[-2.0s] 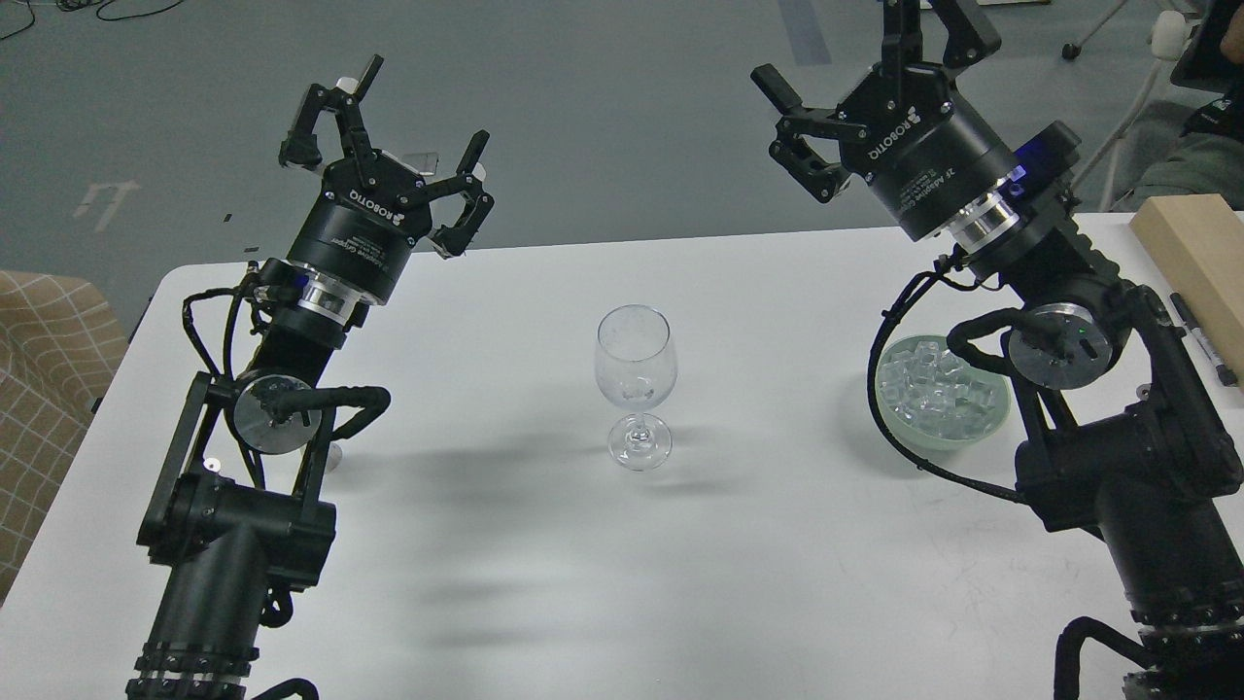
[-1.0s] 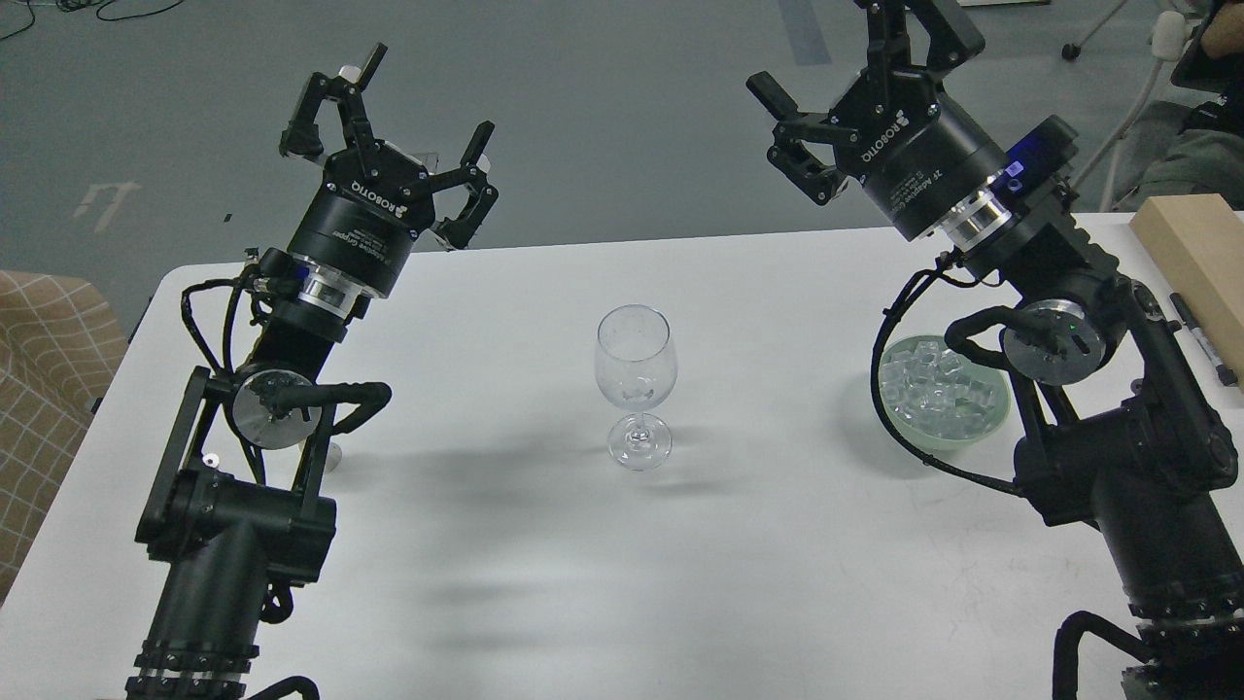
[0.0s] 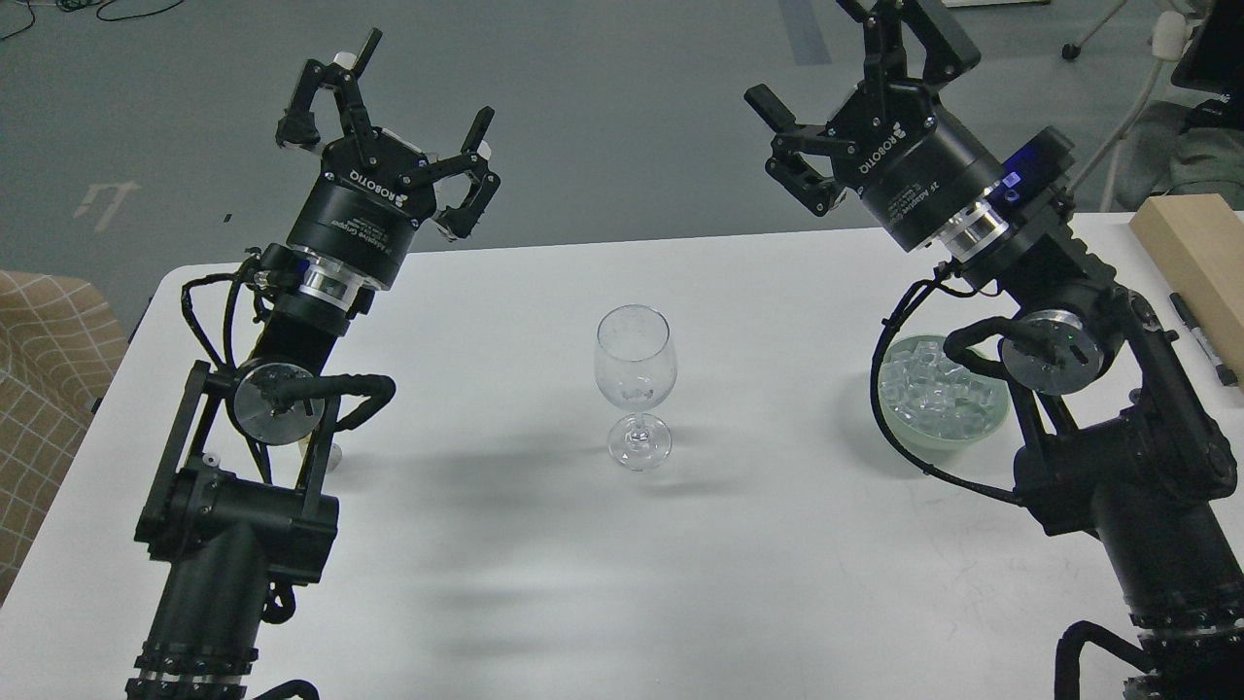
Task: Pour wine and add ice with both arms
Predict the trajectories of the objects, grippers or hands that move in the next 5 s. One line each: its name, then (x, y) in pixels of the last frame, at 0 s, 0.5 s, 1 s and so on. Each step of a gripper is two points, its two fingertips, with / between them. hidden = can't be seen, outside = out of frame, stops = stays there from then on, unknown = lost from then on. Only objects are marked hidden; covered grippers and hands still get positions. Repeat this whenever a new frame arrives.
robot's left gripper: (377, 36)/(481, 106) (384, 33)/(487, 104) outside/(420, 61) (253, 49)/(368, 97) (208, 66)/(328, 105) (190, 172)/(308, 193) (189, 257)/(302, 269) (213, 310)/(321, 319) (229, 332)/(331, 339) (230, 358)/(327, 362) (215, 356)/(313, 357)
robot's right gripper: outside/(752, 89) outside/(747, 88) (823, 3)/(753, 106) (858, 18)/(780, 118) (889, 69)/(808, 160) (945, 132)/(862, 213) (1060, 143)/(962, 216) (1074, 166)/(975, 233) stops

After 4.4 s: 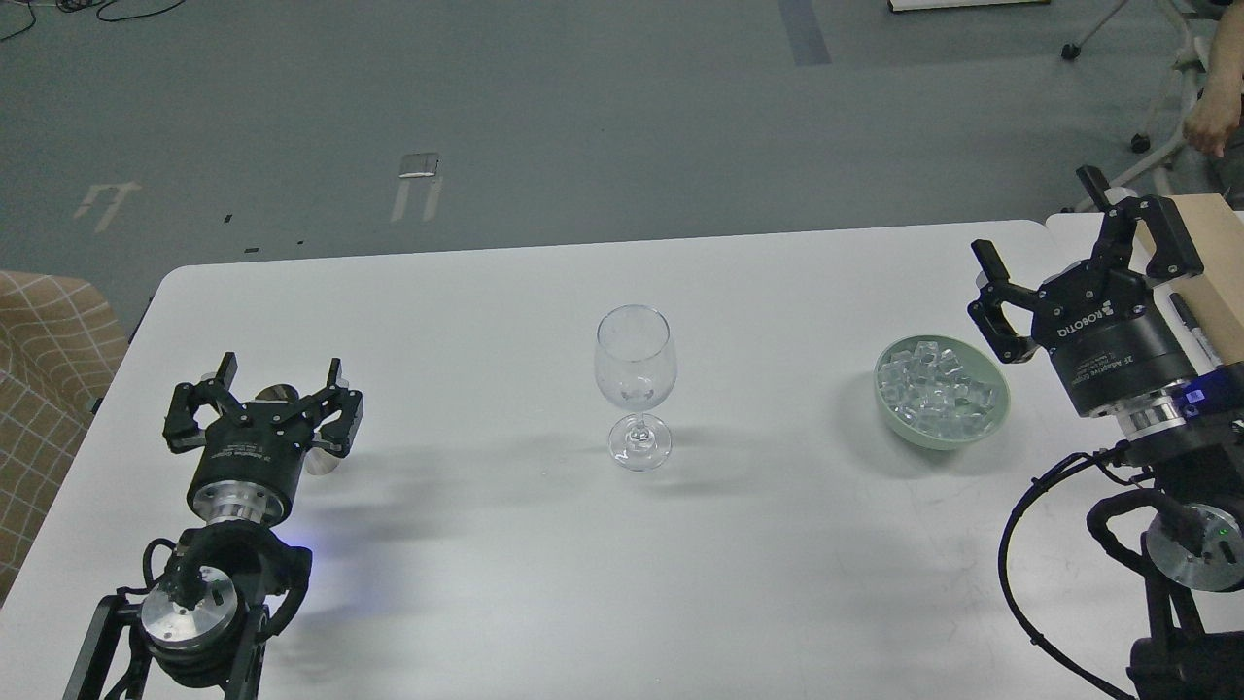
robot's left gripper: (232, 354)/(330, 359) (218, 357)/(315, 359) (203, 367)/(301, 367) (199, 374)/(301, 375) (220, 379)/(318, 383) (216, 397)/(313, 399) (233, 413)/(325, 415) (248, 413)/(336, 415) (251, 408)/(324, 408) (255, 391)/(317, 393) (258, 403)/(320, 404)
robot's right gripper: (1080, 173)/(981, 240) (1079, 171)/(979, 238) (1078, 170)/(979, 238) (1077, 170)/(979, 238) (1078, 186)/(980, 252) (1081, 189)/(983, 255) stops

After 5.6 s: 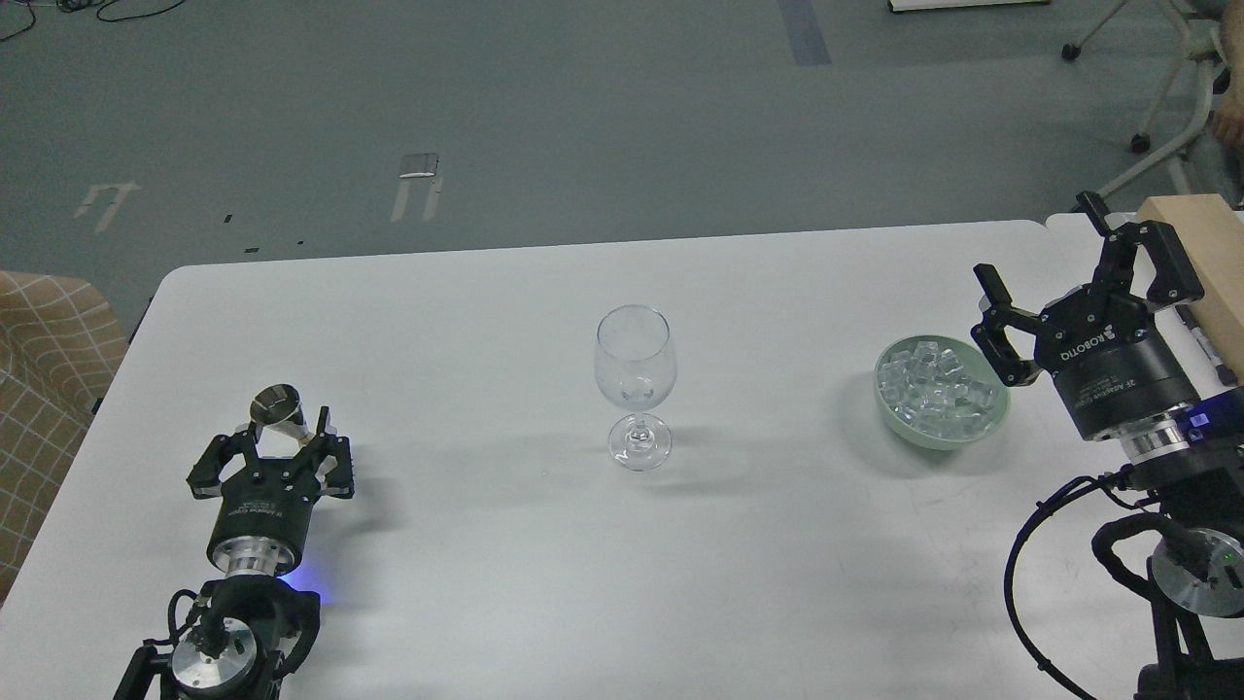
robot's left gripper: (260, 409)/(320, 410) (263, 414)/(319, 415) (268, 411)/(318, 412) (274, 419)/(319, 420) (276, 418)/(323, 419) (282, 415)/(331, 417) (288, 417)/(337, 420) (290, 418)/(335, 422) (284, 416)/(325, 425) (289, 414)/(322, 421) (295, 416)/(327, 422)

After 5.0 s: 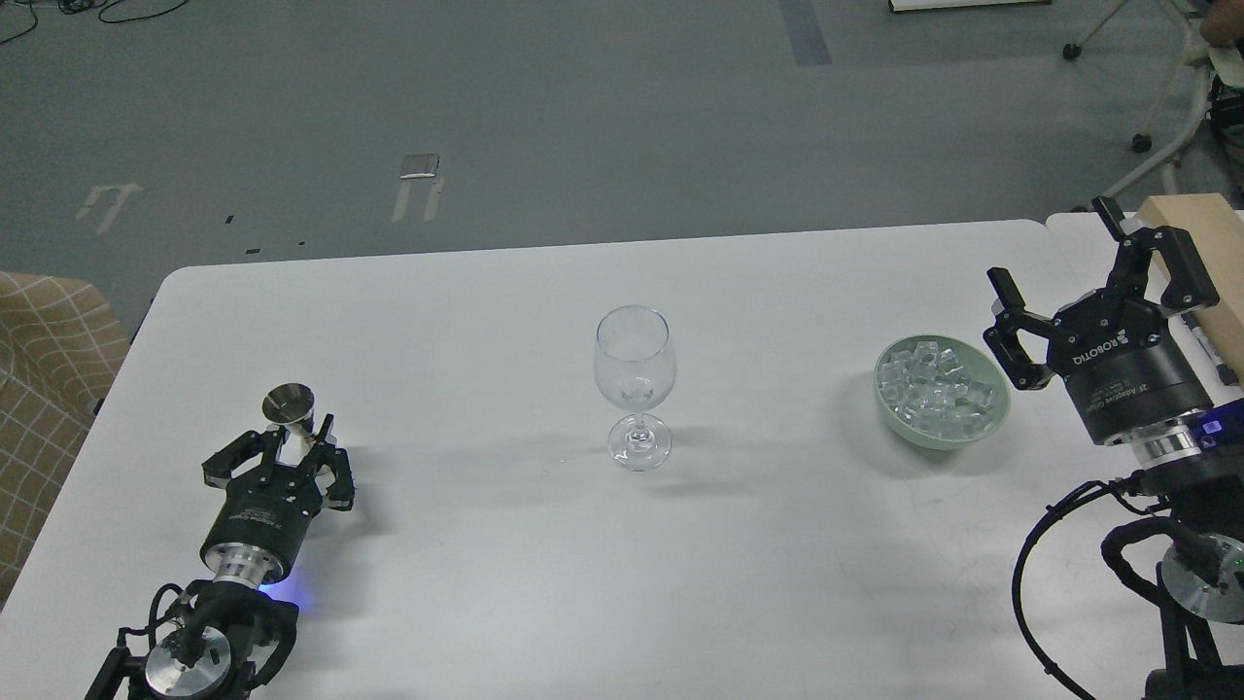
steel jigger: (303, 428) (303, 428) (303, 428) (308, 425) (310, 421) (312, 414) (314, 408) (318, 381) (321, 343) (321, 316) (313, 290)
robot's left gripper: (295, 416)/(327, 422) (295, 416)/(328, 423) (296, 417)/(326, 423) (307, 418)/(330, 423) (306, 418)/(328, 423) (312, 413)/(329, 416) (314, 402)/(329, 405) (319, 385)/(332, 388) (322, 337)/(333, 340) (332, 303)/(342, 306) (322, 277)/(332, 281)
robot's right gripper: (1094, 204)/(996, 268) (1096, 204)/(998, 268) (1097, 206)/(999, 270) (1096, 210)/(998, 273) (1096, 214)/(999, 277) (1096, 220)/(999, 283) (1095, 221)/(999, 284) (1094, 226)/(999, 288) stops

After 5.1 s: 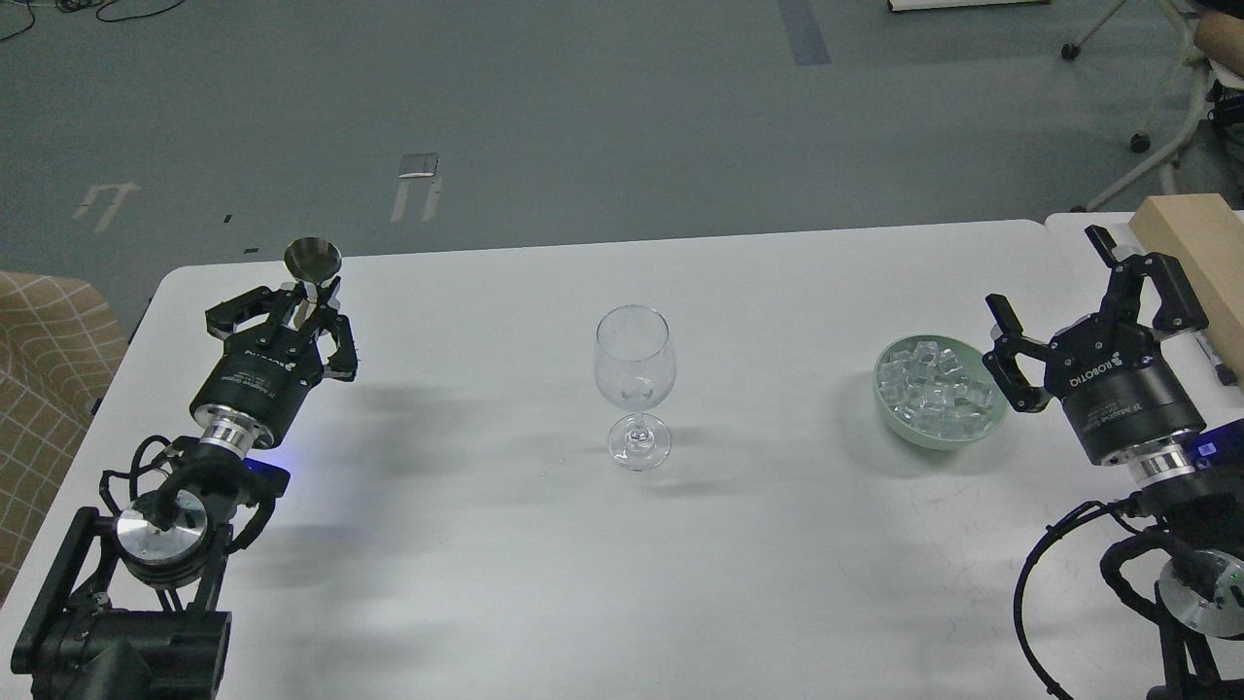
steel jigger: (311, 284) (334, 264) (374, 243) (414, 222) (474, 222) (488, 226) (507, 232) (528, 242) (546, 253) (557, 259) (560, 259)
robot's left gripper: (319, 274)/(329, 277) (328, 264)/(337, 268) (346, 250)/(356, 254) (414, 212)/(424, 217) (487, 209)/(497, 215) (494, 212)/(504, 218) (523, 214)/(532, 220) (541, 225)/(550, 232) (563, 239)/(572, 246) stops
robot's right gripper: (1088, 232)/(995, 294) (1085, 233)/(992, 295) (1077, 243)/(987, 304) stops

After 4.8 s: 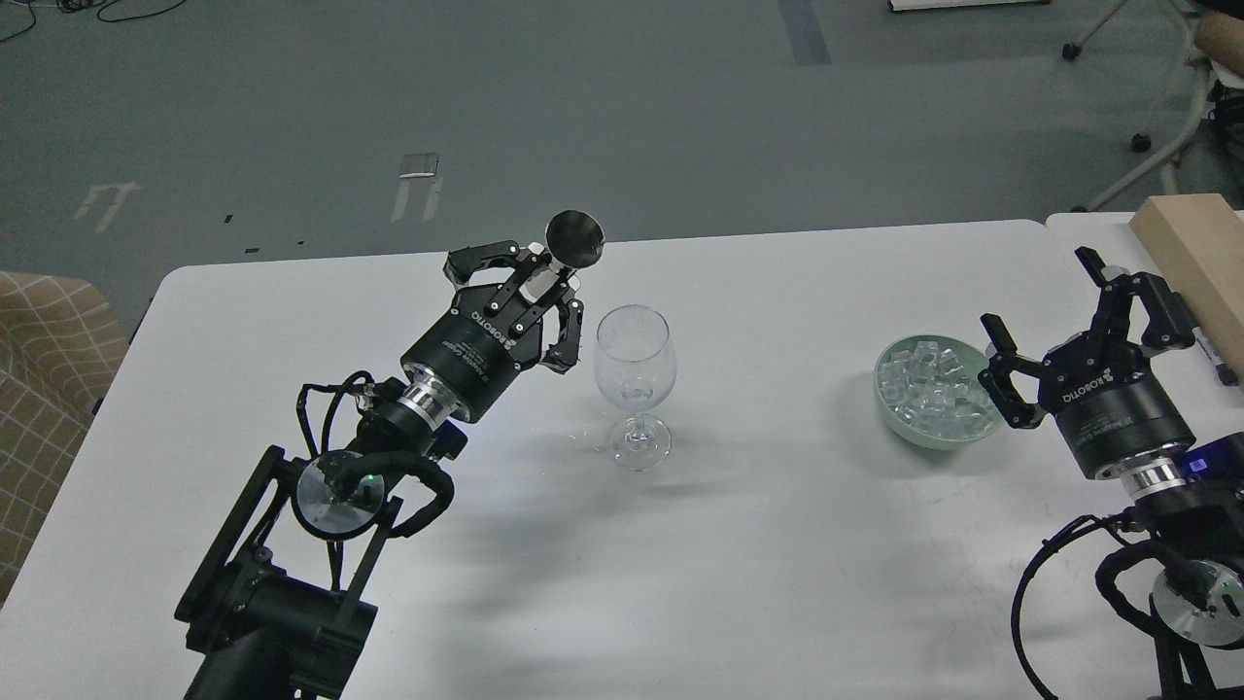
robot's right gripper: (1078, 253)/(989, 313) (1079, 247)/(989, 307) (1078, 244)/(988, 305) (1078, 239)/(987, 300) (1077, 231)/(986, 292) (1078, 229)/(987, 291) (1079, 227)/(987, 289) (1080, 217)/(987, 280) stops

